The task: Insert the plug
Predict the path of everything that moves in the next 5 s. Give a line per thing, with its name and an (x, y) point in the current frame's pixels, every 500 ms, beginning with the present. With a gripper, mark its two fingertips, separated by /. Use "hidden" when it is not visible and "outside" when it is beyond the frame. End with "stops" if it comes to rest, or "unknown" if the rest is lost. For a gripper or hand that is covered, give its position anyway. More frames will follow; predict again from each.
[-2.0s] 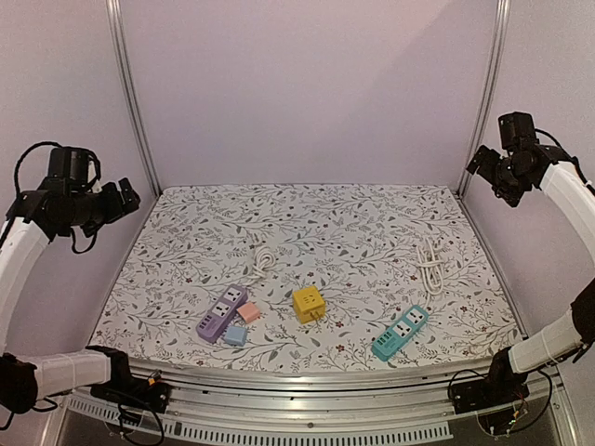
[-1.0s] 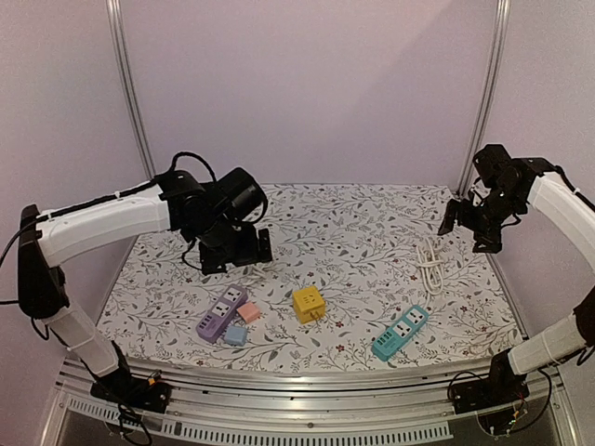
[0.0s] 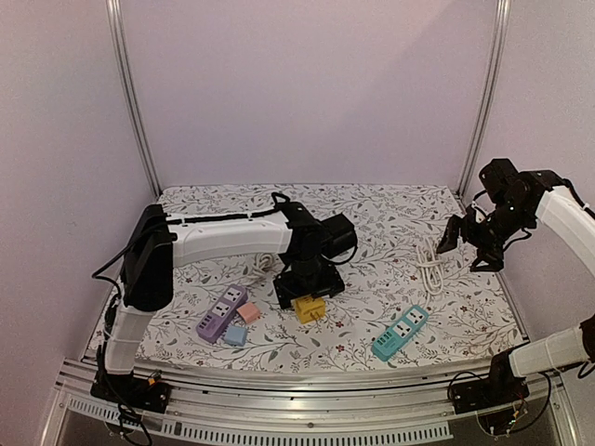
yellow cube plug adapter: (309, 304) (312, 307) (317, 310) (324, 313) (339, 301) (339, 287) (313, 259) stops
robot's left gripper: (292, 308)/(329, 296) (307, 310)/(329, 302) (300, 309)/(324, 304) (307, 304)/(330, 307) (321, 283)/(338, 293) (340, 260)/(348, 267) (314, 267)/(339, 280) (286, 240)/(319, 253) (296, 244)/(319, 262) (294, 251)/(313, 267) (293, 261)/(311, 276)
robot's right gripper: (438, 251)/(470, 269) (435, 253)/(468, 270) (436, 254)/(468, 270) (436, 240)/(463, 260) (436, 224)/(459, 249) (419, 242)/(444, 269) (413, 244)/(444, 265) (423, 251)/(457, 264) (441, 260)/(475, 271) (448, 266)/(484, 278) (448, 263)/(484, 276)

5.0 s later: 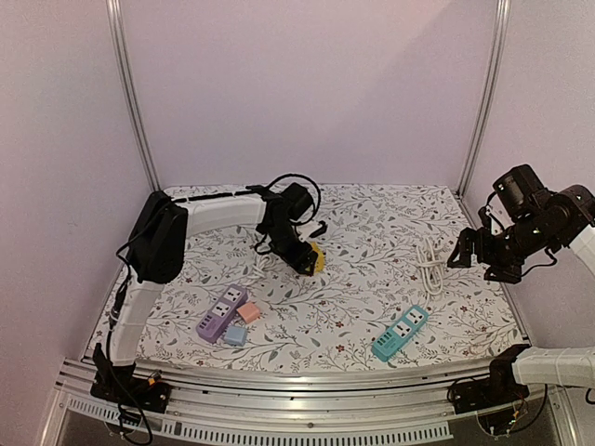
yellow cube plug adapter: (311, 257) (312, 258) (313, 259) (315, 255) (325, 223) (337, 229) (350, 234) (355, 228) (355, 224) (351, 220) (346, 221)
robot's left gripper: (294, 260)/(311, 274) (291, 256)/(310, 275) (301, 251)/(315, 270) (304, 259)/(315, 272) (315, 229)/(328, 235) (332, 246)/(343, 241) (346, 250)/(355, 244) (351, 244)/(359, 237) (353, 242)/(361, 235) (351, 239)/(357, 233) (344, 240)/(350, 233)
robot's right gripper: (449, 264)/(484, 276) (445, 262)/(480, 275) (446, 266)/(482, 279) (438, 265)/(473, 278) (407, 233)/(437, 251) (386, 196)/(400, 210) (370, 210)/(372, 218) (367, 220)/(366, 227) (363, 224)/(360, 232) (364, 215)/(358, 225) (359, 218)/(353, 227)

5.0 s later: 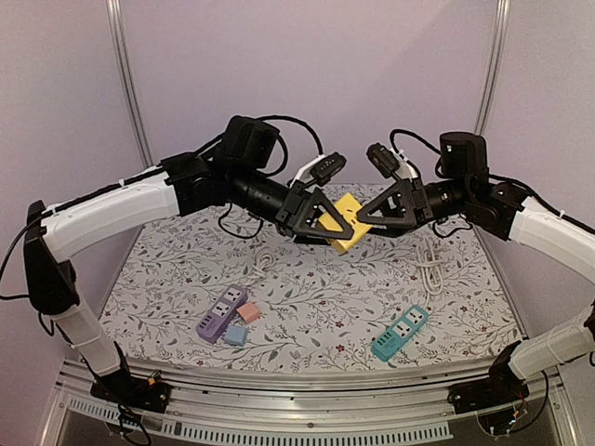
yellow cube plug adapter: (346, 223) (341, 198) (345, 148) (336, 134) (328, 138) (325, 138) (321, 144) (310, 156) (292, 189) (235, 247) (206, 273)
robot's left gripper: (344, 240)/(350, 233) (323, 220)/(332, 199) (296, 197)/(297, 148) (317, 166)/(302, 114) (323, 154)/(307, 109) (331, 154)/(318, 112) (333, 161)/(324, 122) (322, 161)/(313, 123) (290, 207)/(298, 175) (223, 260)/(244, 237) (196, 286)/(216, 264)
robot's right gripper: (359, 218)/(353, 227) (354, 199)/(352, 205) (356, 150)/(361, 149) (348, 136)/(352, 133) (340, 144)/(343, 138) (337, 146)/(338, 137) (333, 154)/(333, 142) (339, 189)/(345, 171) (379, 202)/(399, 190) (401, 227)/(435, 216) (409, 249)/(444, 241)

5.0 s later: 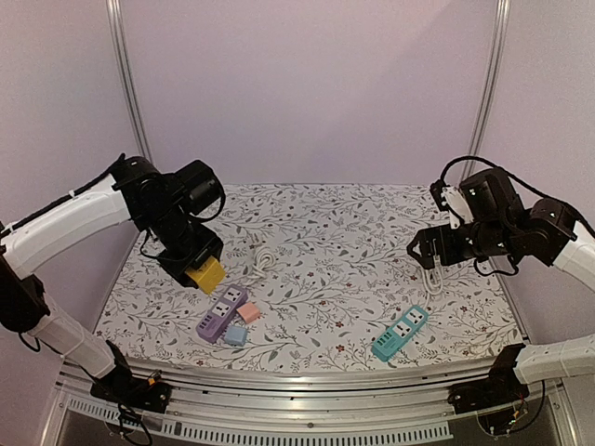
yellow cube plug adapter: (205, 273) (222, 296) (226, 300) (224, 300) (220, 299) (219, 298) (224, 303) (226, 310) (225, 310) (214, 292) (209, 281)
purple power strip: (222, 313) (222, 313) (222, 313) (222, 313) (221, 314) (221, 314) (224, 317) (225, 320) (224, 319) (216, 301) (212, 290)
robot's left gripper: (196, 286)/(216, 264) (214, 314)/(230, 295) (219, 311)/(236, 294) (215, 310)/(233, 294) (210, 309)/(228, 294) (210, 309)/(228, 294) (216, 316)/(233, 299) (219, 324)/(234, 306) (218, 324)/(233, 306) (201, 299)/(221, 287) (198, 290)/(220, 283)
robot's right gripper: (409, 249)/(444, 241) (426, 267)/(460, 256) (437, 272)/(470, 260) (443, 274)/(475, 262) (444, 273)/(475, 262) (444, 274)/(476, 263) (443, 276)/(475, 264) (441, 276)/(474, 264) (441, 277)/(473, 264) (442, 274)/(476, 264) (438, 272)/(474, 266)

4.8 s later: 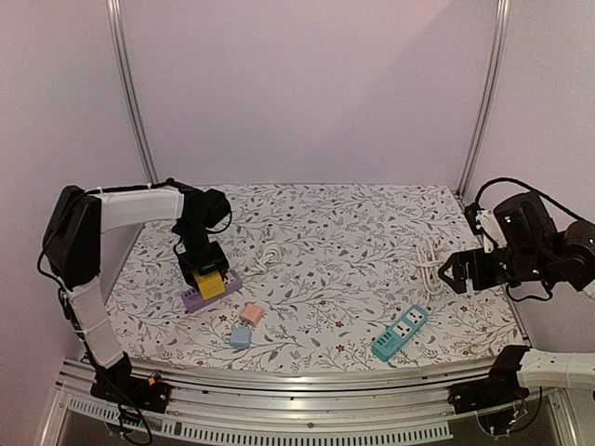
robot's left gripper: (199, 290)/(221, 282) (198, 289)/(220, 282) (198, 283)/(232, 275) (194, 258)/(229, 251) (203, 244)/(239, 247) (197, 253)/(220, 250) (199, 263)/(218, 262) (197, 269)/(215, 267) (195, 273)/(213, 270) (193, 272)/(212, 268) (173, 254)/(203, 251)
robot's right gripper: (439, 273)/(474, 265) (439, 269)/(475, 264) (439, 266)/(476, 261) (436, 263)/(473, 255) (427, 261)/(464, 252) (425, 259)/(463, 252) (430, 259)/(468, 254) (433, 260)/(471, 257) (433, 262)/(470, 259) (435, 265)/(473, 261) (431, 261)/(468, 257)

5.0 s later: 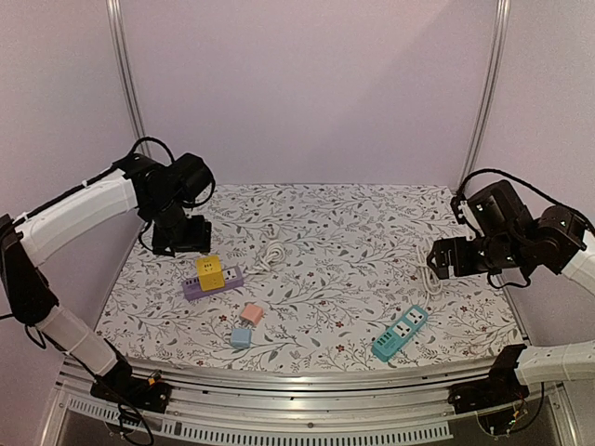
pink plug: (252, 314) (252, 314) (252, 314) hidden (289, 283) (316, 269) (333, 259) (342, 256) (352, 259) (356, 265) (359, 269)
robot's left gripper: (175, 254)/(207, 253) (213, 278)/(246, 285) (235, 301)/(262, 312) (241, 314)/(260, 324) (256, 307)/(270, 314) (307, 265)/(321, 272) (323, 258)/(334, 271) (331, 247)/(341, 261) (339, 254)/(347, 269) (344, 263)/(351, 278) (341, 253)/(361, 287)
robot's right gripper: (428, 261)/(466, 256) (418, 265)/(455, 256) (427, 270)/(463, 260) (434, 269)/(471, 262) (427, 265)/(464, 261) (379, 259)/(409, 261) (355, 265)/(381, 275) (341, 245)/(362, 267) (344, 255)/(358, 271) (350, 266)/(358, 273) (354, 268)/(362, 275)

